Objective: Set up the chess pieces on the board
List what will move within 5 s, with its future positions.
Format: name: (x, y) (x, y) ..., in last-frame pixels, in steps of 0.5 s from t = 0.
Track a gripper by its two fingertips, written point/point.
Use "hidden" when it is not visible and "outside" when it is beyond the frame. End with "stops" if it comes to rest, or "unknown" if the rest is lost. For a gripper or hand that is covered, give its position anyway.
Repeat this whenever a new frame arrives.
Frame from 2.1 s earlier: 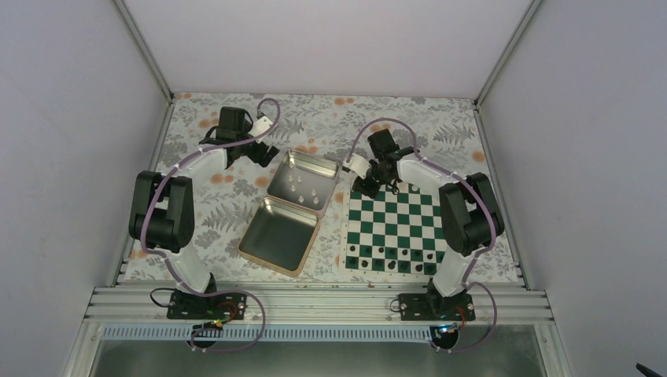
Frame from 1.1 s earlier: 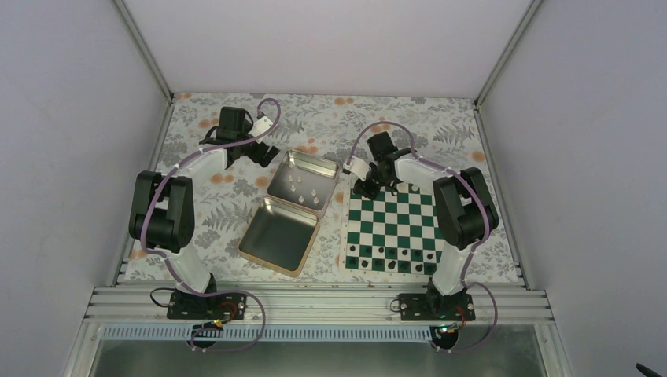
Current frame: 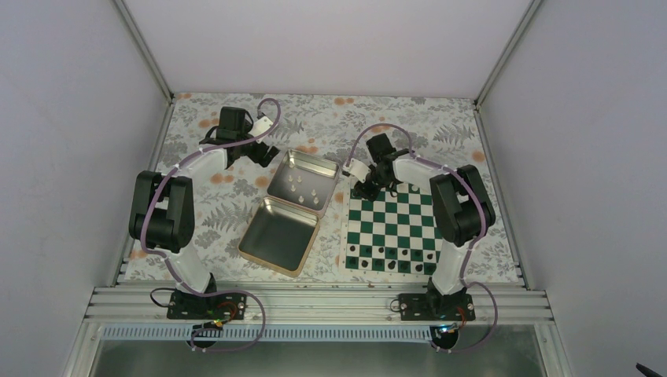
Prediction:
robot's right gripper: (355, 195)/(357, 192) (354, 193)/(356, 189) (334, 164)/(336, 160) (303, 170)/(305, 165) (300, 177)/(301, 172) (298, 180)/(300, 174) (298, 180)/(299, 176) (305, 170)/(305, 169) (352, 183)/(353, 181) (367, 189)/(368, 187) (366, 193)/(368, 191)

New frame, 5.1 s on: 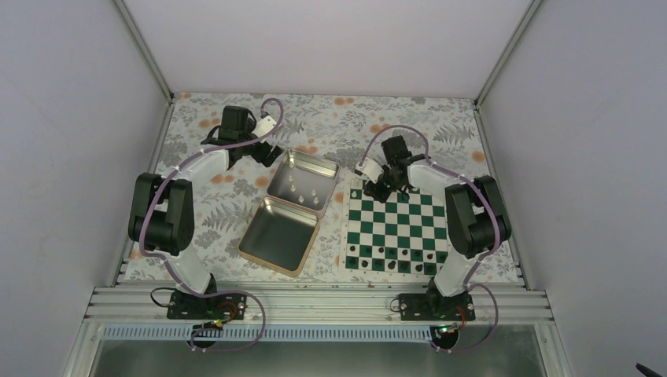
robot's right gripper: (366, 193)/(367, 191) (365, 194)/(367, 192) (365, 195)/(367, 192) (363, 186)/(366, 182) (319, 164)/(321, 160) (310, 187)/(312, 183) (313, 195)/(315, 190) (313, 194)/(314, 189) (311, 194)/(311, 192) (311, 186)/(312, 185) (341, 165)/(342, 163)

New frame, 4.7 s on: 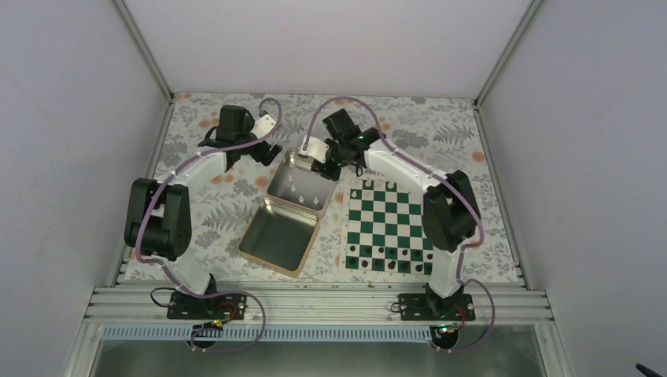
robot's left gripper: (262, 127)/(282, 149) (263, 127)/(283, 149) (267, 131)/(286, 152) (268, 131)/(287, 152) (268, 131)/(287, 152) (268, 131)/(287, 152) (267, 129)/(286, 150) (264, 126)/(284, 148) (262, 125)/(282, 147) (242, 122)/(265, 142) (241, 123)/(263, 142)
robot's right gripper: (314, 169)/(314, 168) (365, 175)/(366, 174) (377, 192)/(378, 191) (380, 194)/(381, 193) (379, 194)/(381, 192) (380, 180)/(384, 175) (326, 165)/(329, 158) (295, 189)/(297, 182) (291, 190)/(293, 183) stops

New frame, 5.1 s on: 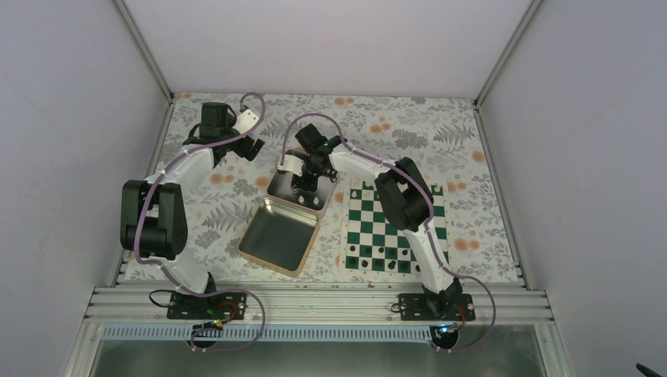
white pawn: (294, 186) hidden hidden hidden hidden hidden hidden (402, 196) hidden hidden hidden
robot's right gripper: (293, 188)/(293, 186) (334, 156)/(335, 154) (386, 188)/(388, 185) (390, 194)/(392, 192) (388, 195)/(391, 192) (388, 194)/(390, 192) (383, 176)/(387, 170) (313, 159)/(315, 151) (294, 179)/(297, 170) (290, 179)/(292, 169) (288, 180)/(290, 175)

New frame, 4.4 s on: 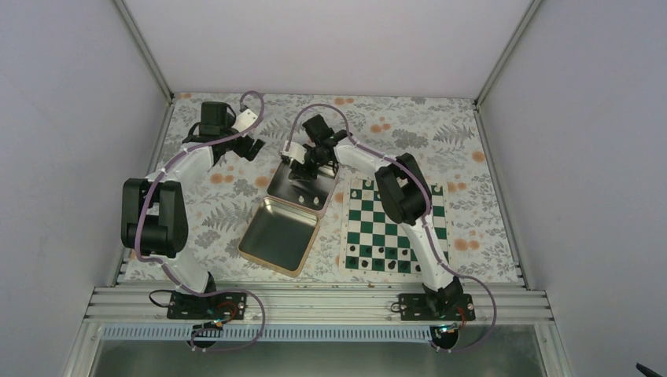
robot's right gripper: (290, 179)/(292, 169) (288, 180)/(290, 174) (290, 178)/(291, 177) (323, 158)/(324, 156) (394, 187)/(395, 185) (401, 195)/(402, 194) (402, 196)/(403, 195) (401, 197)/(403, 196) (401, 195)/(402, 194) (400, 197)/(403, 193) (380, 159)/(385, 151)

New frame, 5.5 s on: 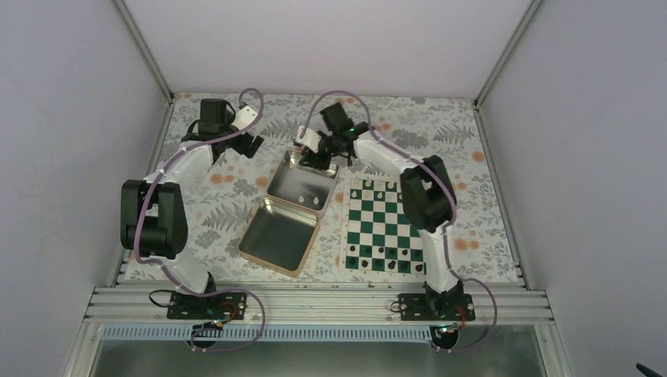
robot's right gripper: (301, 164)/(304, 155) (291, 167)/(295, 158) (288, 169)/(292, 161) (288, 166)/(292, 157) (286, 166)/(290, 158) (287, 162)/(288, 160) (296, 153)/(297, 151) (375, 147)/(377, 145) (415, 183)/(417, 182) (412, 197)/(414, 195) (412, 200)/(414, 198)

